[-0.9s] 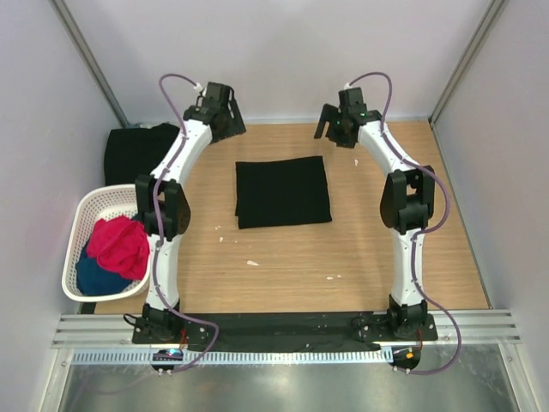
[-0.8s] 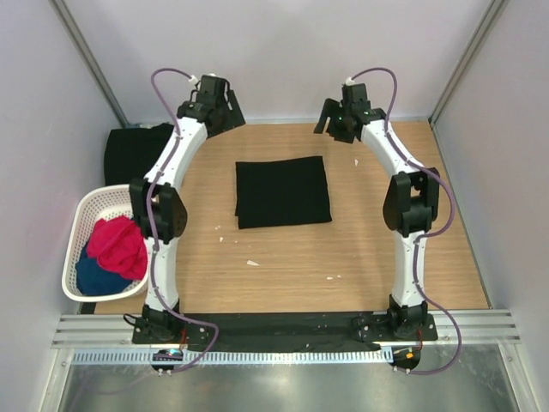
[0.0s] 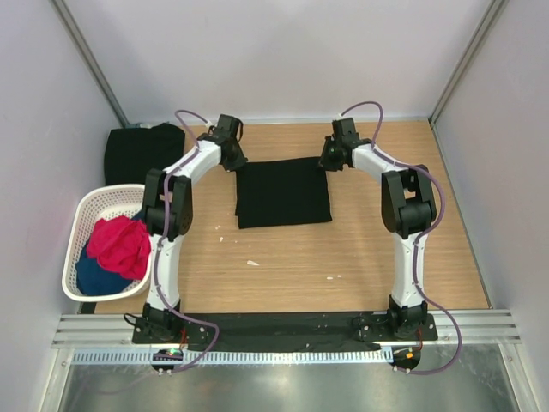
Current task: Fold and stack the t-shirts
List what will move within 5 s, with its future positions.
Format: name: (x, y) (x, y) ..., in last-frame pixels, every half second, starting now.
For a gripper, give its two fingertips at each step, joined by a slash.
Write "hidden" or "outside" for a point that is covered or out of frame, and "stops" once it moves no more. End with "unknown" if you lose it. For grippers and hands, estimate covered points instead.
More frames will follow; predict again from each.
folded black t-shirt: (283, 192) (283, 192) (283, 192) (283, 192) (283, 192) (283, 192) (279, 190) (256, 179) (218, 171) (178, 160) (167, 157)
robot's left gripper: (242, 168)/(242, 168) (237, 151)/(239, 149) (205, 147)/(231, 139) (209, 217)/(231, 205) (223, 203)/(239, 193) (236, 196)/(245, 189) (243, 188)/(243, 187) (226, 160)/(226, 160) (194, 151)/(194, 151) (150, 134)/(150, 134) (131, 132)/(131, 132)
robot's right gripper: (317, 167)/(320, 168) (315, 144)/(323, 147) (322, 130)/(349, 136) (330, 192)/(355, 202) (329, 170)/(353, 183) (328, 162)/(354, 172) (333, 154)/(361, 162) (335, 143)/(364, 149) (334, 162)/(362, 168) (335, 174)/(363, 181) (339, 181)/(366, 188)

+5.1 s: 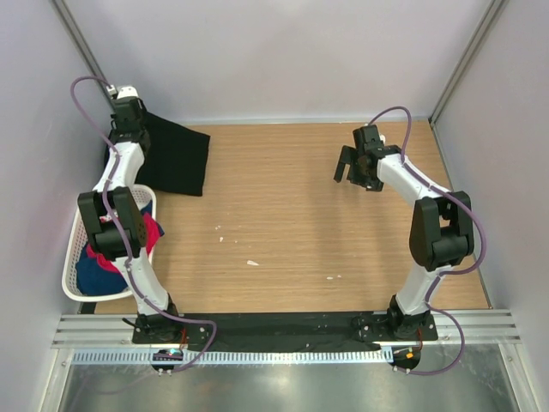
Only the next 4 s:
folded black t-shirt: (166, 157) (159, 158) (151, 160) stops
robot's left gripper: (128, 134)/(128, 134) (104, 137)/(104, 137) (86, 150)/(108, 140) (114, 156)/(139, 139) (195, 163)/(224, 159) (171, 194)/(201, 186) (160, 212)/(189, 200) stops
robot's right gripper: (339, 181)/(367, 188) (340, 182)/(367, 190) (339, 179)/(366, 188) (337, 167)/(364, 175) (373, 127)/(405, 138) (373, 178)/(401, 189) (374, 197)/(400, 210) (375, 201)/(401, 214) (375, 202)/(402, 214)

